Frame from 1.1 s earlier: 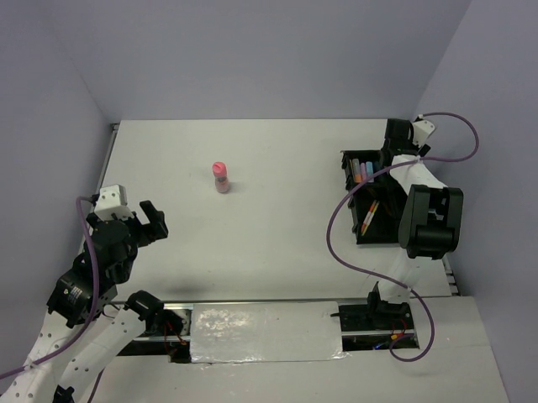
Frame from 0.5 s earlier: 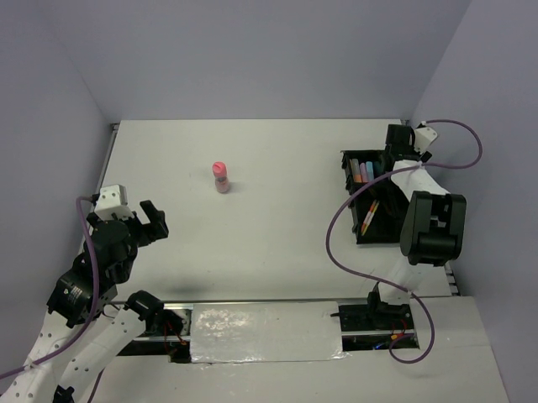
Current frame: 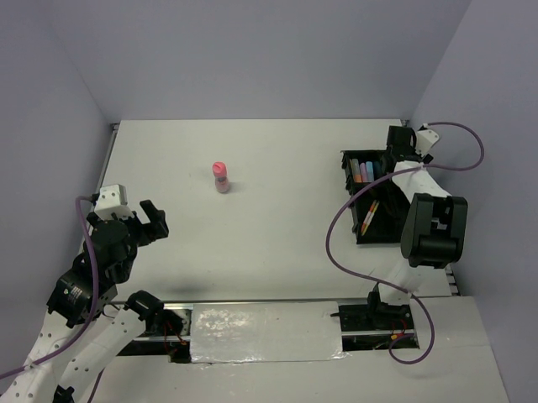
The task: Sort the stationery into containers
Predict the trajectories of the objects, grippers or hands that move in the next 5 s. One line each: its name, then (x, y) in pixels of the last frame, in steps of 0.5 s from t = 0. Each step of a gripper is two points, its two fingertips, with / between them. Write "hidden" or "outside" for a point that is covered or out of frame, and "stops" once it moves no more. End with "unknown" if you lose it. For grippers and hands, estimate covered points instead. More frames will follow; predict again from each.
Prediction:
robot's left gripper: (129, 217)/(162, 210) (130, 217)/(162, 211) (130, 217)/(163, 211) (130, 217)/(163, 210) (134, 216)/(167, 210) (134, 216)/(167, 210) (136, 215)/(168, 210) (135, 216)/(167, 210) (137, 216)/(169, 212) (141, 216)/(173, 214) (145, 216)/(177, 215)
robot's right gripper: (397, 162)/(412, 174) (396, 159)/(412, 173) (379, 148)/(400, 163) (250, 165)/(275, 158) (207, 171)/(228, 158) (215, 181)/(225, 174) (228, 183)/(237, 176) (343, 155)/(358, 157) (402, 192)/(414, 199) (414, 198)/(426, 206) (409, 211)/(420, 219)

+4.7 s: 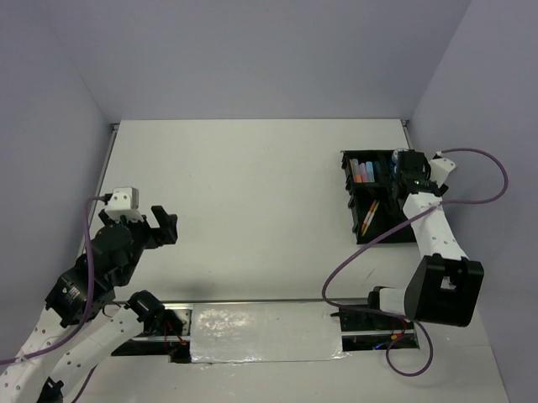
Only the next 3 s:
robot's left gripper: (142, 216)/(175, 214) (147, 216)/(179, 215) (149, 216)/(181, 215) (149, 216)/(182, 215) (125, 215)/(159, 206) (72, 217)/(108, 201) (32, 262)/(68, 244)
robot's right gripper: (417, 202)/(428, 210) (406, 210)/(421, 221) (400, 197)/(422, 213) (387, 183)/(411, 199) (358, 177)/(388, 181) (421, 221)/(456, 224) (433, 258)/(468, 260)

